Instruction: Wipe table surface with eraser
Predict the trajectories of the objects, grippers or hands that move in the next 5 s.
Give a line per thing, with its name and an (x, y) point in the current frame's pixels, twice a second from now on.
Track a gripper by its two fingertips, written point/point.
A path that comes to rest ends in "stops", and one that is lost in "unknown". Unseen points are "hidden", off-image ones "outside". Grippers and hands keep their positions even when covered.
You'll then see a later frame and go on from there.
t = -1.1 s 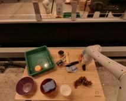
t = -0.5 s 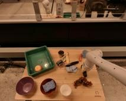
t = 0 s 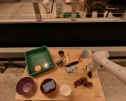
black eraser: (89, 72) (89, 67) (84, 65) (82, 68) (87, 70) (90, 68) (86, 65) (81, 66) (85, 71) stops
crumpled light blue cloth: (72, 69) (72, 69) (72, 69) (71, 69) (71, 70) (71, 70) (71, 70) (70, 70) stops
robot's right gripper: (90, 71)/(89, 71) (90, 66)/(89, 66) (84, 65)/(83, 65) (83, 68)/(82, 68) (89, 70)/(88, 70) (92, 67)/(91, 67) (85, 64)/(84, 64) (82, 67)/(81, 67) (87, 71)/(86, 71) stops

